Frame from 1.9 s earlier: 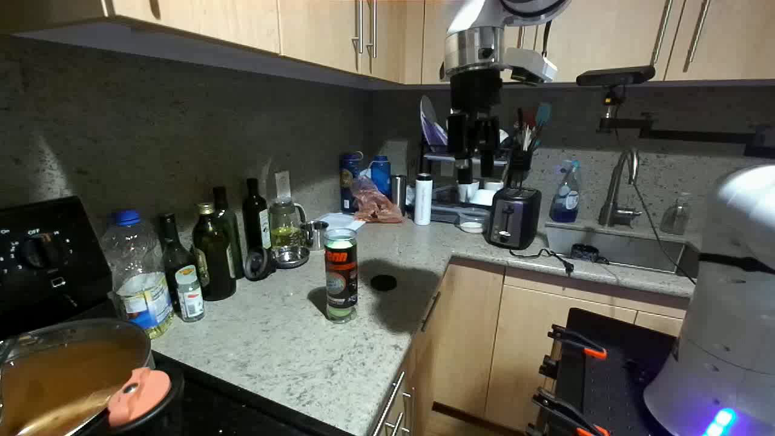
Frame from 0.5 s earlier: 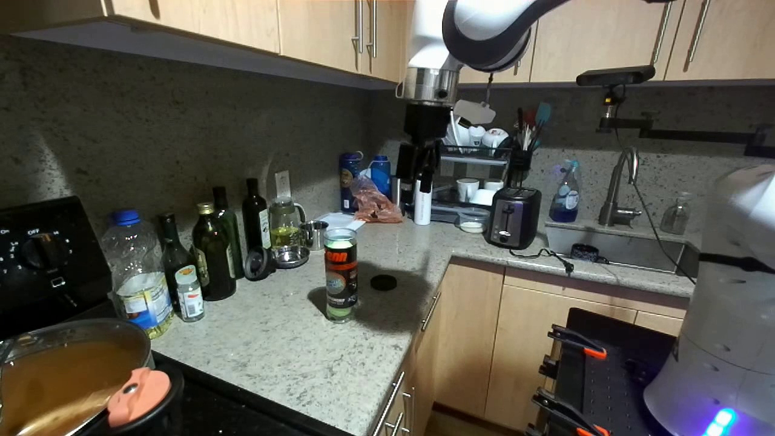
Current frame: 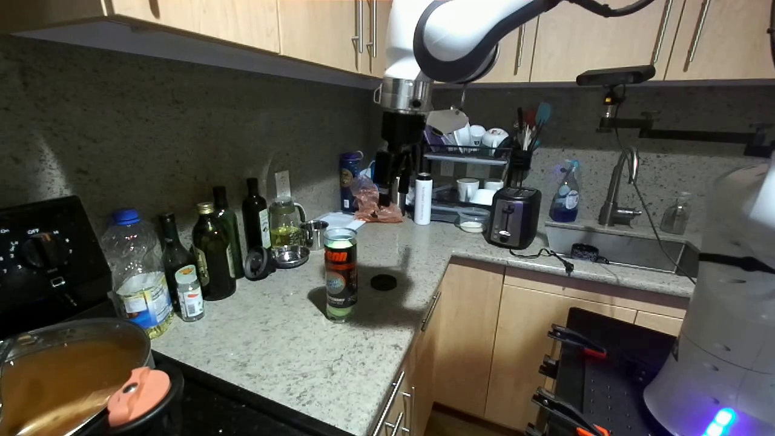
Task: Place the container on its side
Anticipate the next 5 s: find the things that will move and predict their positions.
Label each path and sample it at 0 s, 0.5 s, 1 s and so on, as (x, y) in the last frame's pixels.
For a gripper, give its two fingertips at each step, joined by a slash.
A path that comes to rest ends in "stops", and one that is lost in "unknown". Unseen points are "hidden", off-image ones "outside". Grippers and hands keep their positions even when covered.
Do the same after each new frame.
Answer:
clear tennis ball can: (340, 275) (340, 275) (340, 275) (340, 275) (340, 275) (340, 275) (340, 276) (337, 278) (325, 286) (312, 289) (301, 293)
gripper: (401, 193)/(385, 204) (393, 195)/(375, 206) (390, 200)/(371, 211) (370, 207)/(350, 218) (359, 213)/(341, 222) (356, 226)/(342, 234) (352, 236)/(348, 238) (346, 238)/(345, 238) (339, 243)/(338, 243) (332, 245)/(331, 245) (323, 251)/(322, 251)

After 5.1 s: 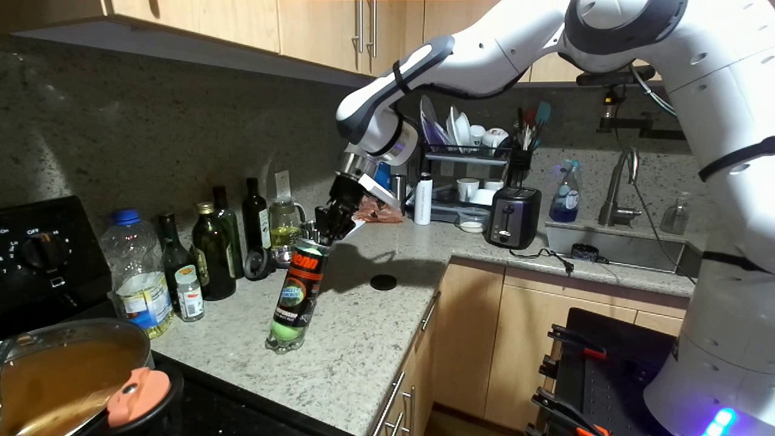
gripper: (323, 253)/(322, 253) (331, 257)/(330, 256) (333, 258)/(332, 257) (333, 258)/(332, 257) (334, 252)/(333, 251) (339, 255)/(338, 254) (332, 261)/(332, 260) (325, 276)/(325, 275) (325, 276)/(324, 275) (328, 276)/(327, 274) (331, 282)/(330, 280)

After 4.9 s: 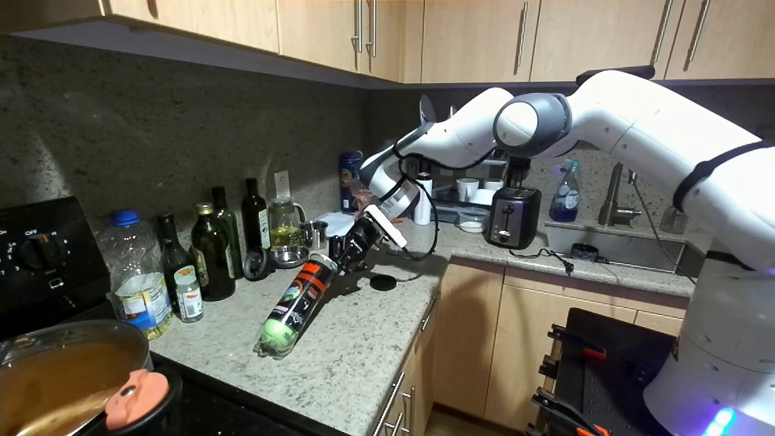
gripper: (331, 281)/(330, 280) (332, 283)/(330, 282) (332, 285)/(331, 284) (334, 286)/(333, 284) (337, 293)/(335, 292) (337, 296)/(336, 295) (337, 296)/(336, 295) (341, 301)/(334, 295) (343, 298)/(335, 292) (343, 290)/(334, 284) (340, 280)/(329, 272)

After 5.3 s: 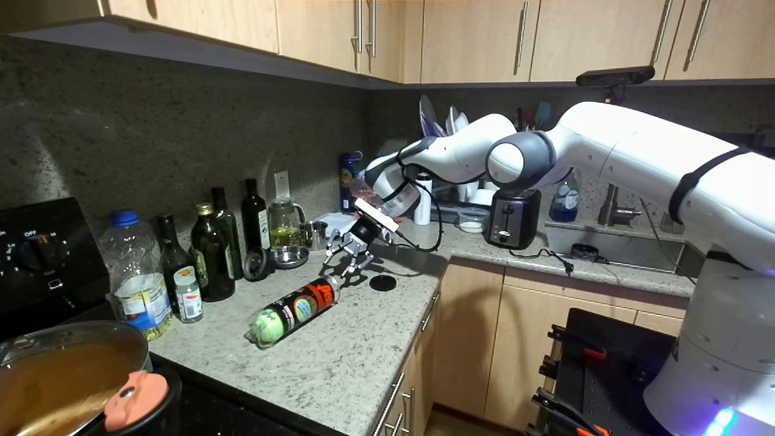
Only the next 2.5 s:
gripper: (341, 278)/(326, 266) (342, 274)/(316, 256) (341, 272)/(312, 254) (351, 273)/(321, 261) (361, 269)/(333, 266) (364, 258)/(340, 264)

